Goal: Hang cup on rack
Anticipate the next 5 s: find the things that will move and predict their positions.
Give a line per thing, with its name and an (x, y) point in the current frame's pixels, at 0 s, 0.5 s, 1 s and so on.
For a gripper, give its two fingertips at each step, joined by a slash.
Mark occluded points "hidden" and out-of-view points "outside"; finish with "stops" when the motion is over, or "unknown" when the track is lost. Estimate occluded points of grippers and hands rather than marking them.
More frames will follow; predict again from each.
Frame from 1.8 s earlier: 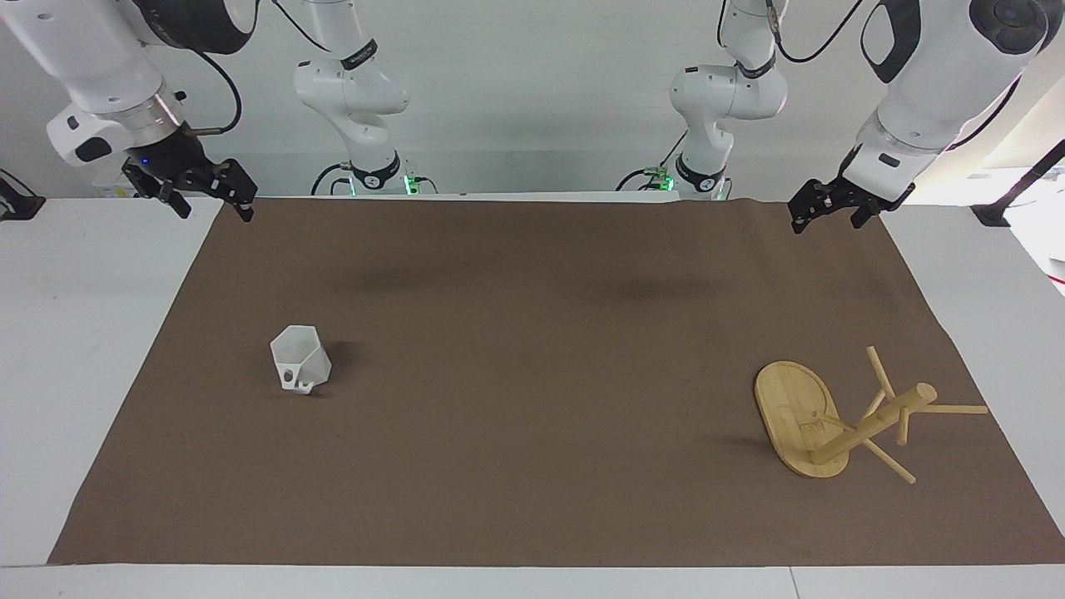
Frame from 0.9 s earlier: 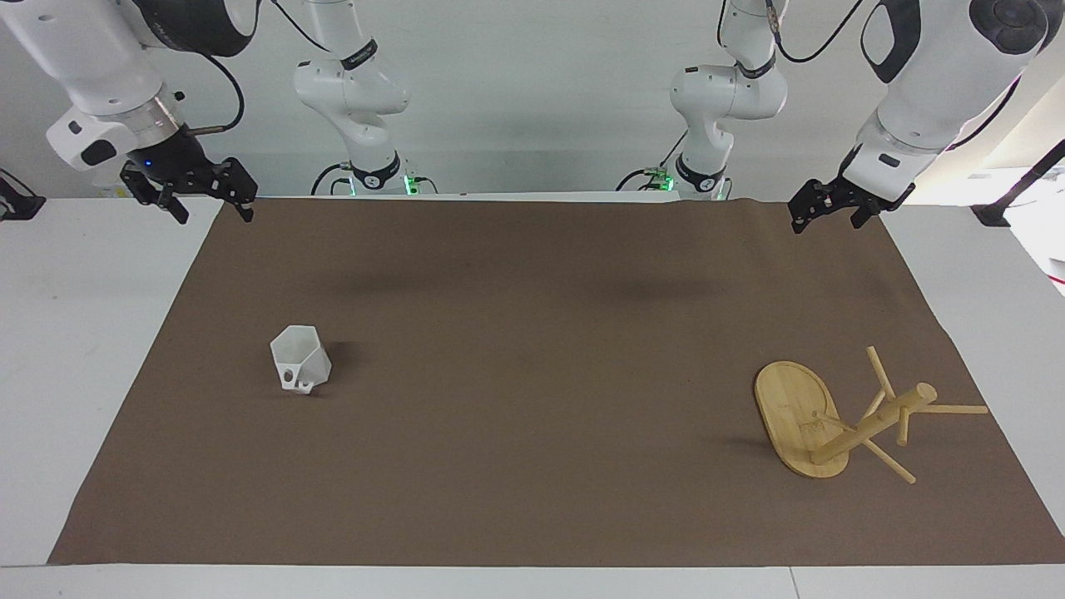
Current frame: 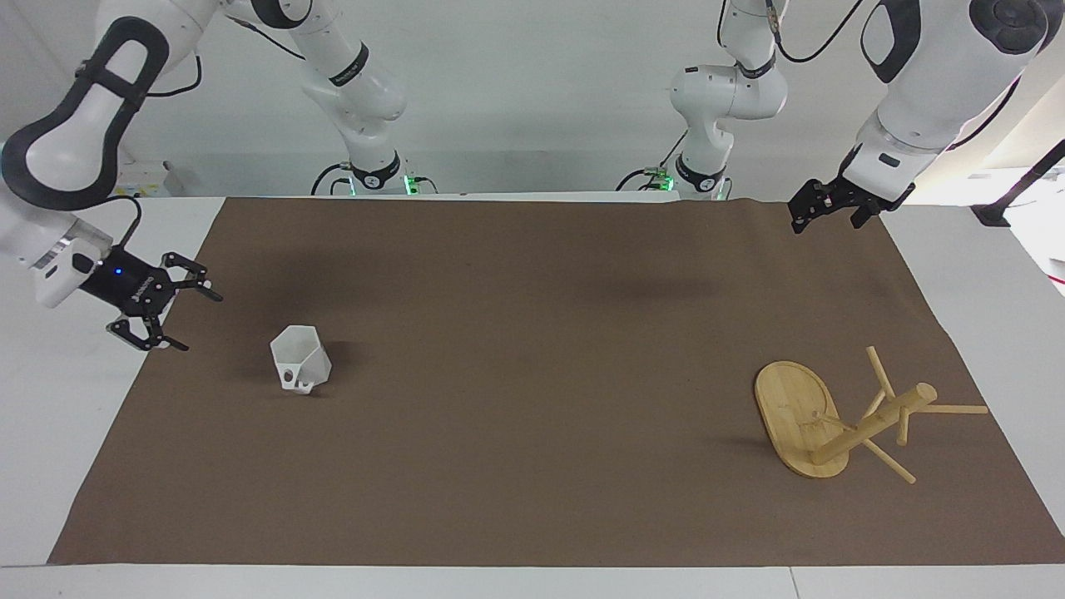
white faceted cup: (299, 358) (299, 358) (299, 358) (299, 358) (301, 357) (306, 355) (325, 351) (400, 344) (496, 335) (539, 326) (559, 325)
robot's left gripper: (800, 228)/(855, 222) (800, 228)/(855, 222) (800, 228)/(855, 222) (800, 228)/(855, 222) (801, 230)/(857, 225) (802, 231)/(858, 225) (803, 234)/(859, 229) (786, 238)/(843, 235) (687, 237)/(743, 232) (589, 270)/(641, 262) (554, 292)/(605, 282)
robot's right gripper: (189, 348)/(220, 303) (238, 379)/(260, 337) (269, 385)/(288, 344) (284, 381)/(301, 341) (301, 380)/(316, 340) (315, 380)/(329, 340) (331, 376)/(340, 344) (417, 369)/(421, 334) (528, 361)/(527, 326) (554, 350)/(554, 314) (573, 352)/(576, 316)

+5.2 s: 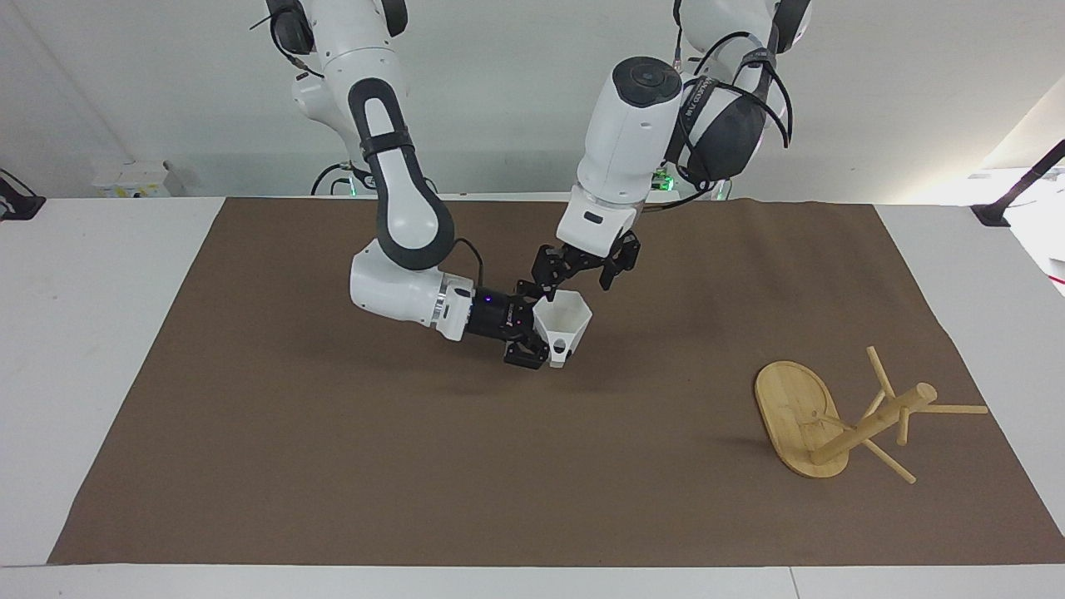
white faceted cup: (562, 326) (563, 326) (566, 328) (576, 333) (607, 363) (681, 373) (737, 389) (771, 402) (783, 409) (798, 416) (810, 421)
robot's left gripper: (552, 297)/(603, 287) (563, 316)/(598, 307) (582, 317)/(585, 316) (594, 320)/(596, 320) (630, 352)/(632, 352) (708, 360)/(709, 359) (745, 375)/(746, 374) (778, 389)/(779, 388) (786, 393)/(787, 393) (798, 398)/(798, 397) (810, 399)/(811, 397)
robot's right gripper: (572, 353)/(574, 317) (571, 354)/(574, 317) (574, 353)/(577, 317) (552, 360)/(558, 314) (395, 349)/(401, 309) (279, 347)/(293, 304) (209, 359)/(249, 318) (198, 269)/(257, 247) (172, 193)/(234, 191) (178, 194)/(240, 193) (180, 195)/(242, 194)

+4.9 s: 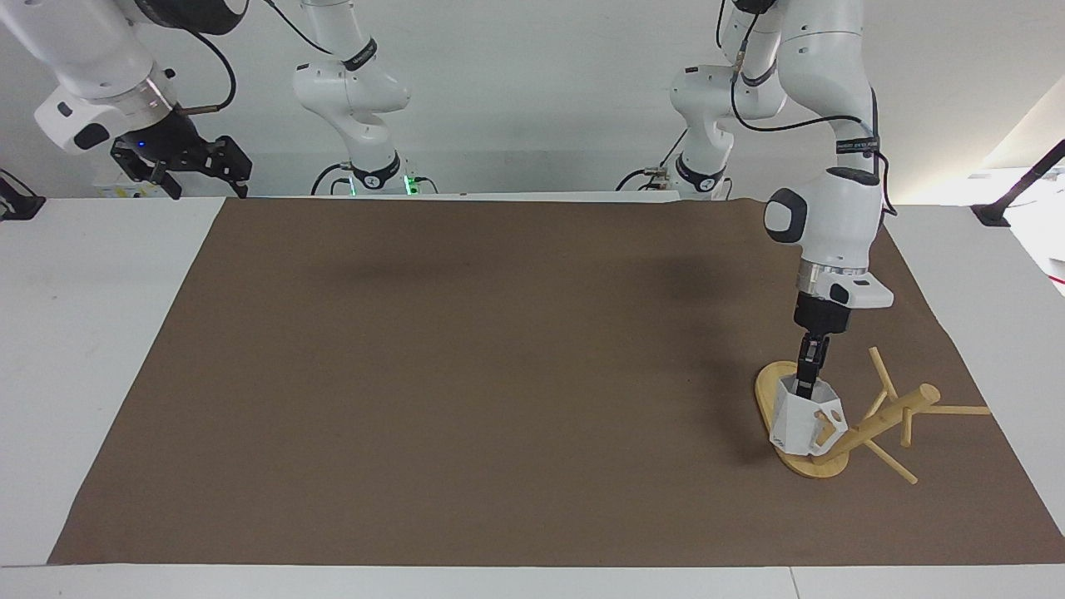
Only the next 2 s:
robot's left gripper: (805, 399)/(806, 398) (815, 403)/(818, 393) (783, 370)/(801, 349) (783, 307)/(826, 290) (803, 256)/(854, 245)

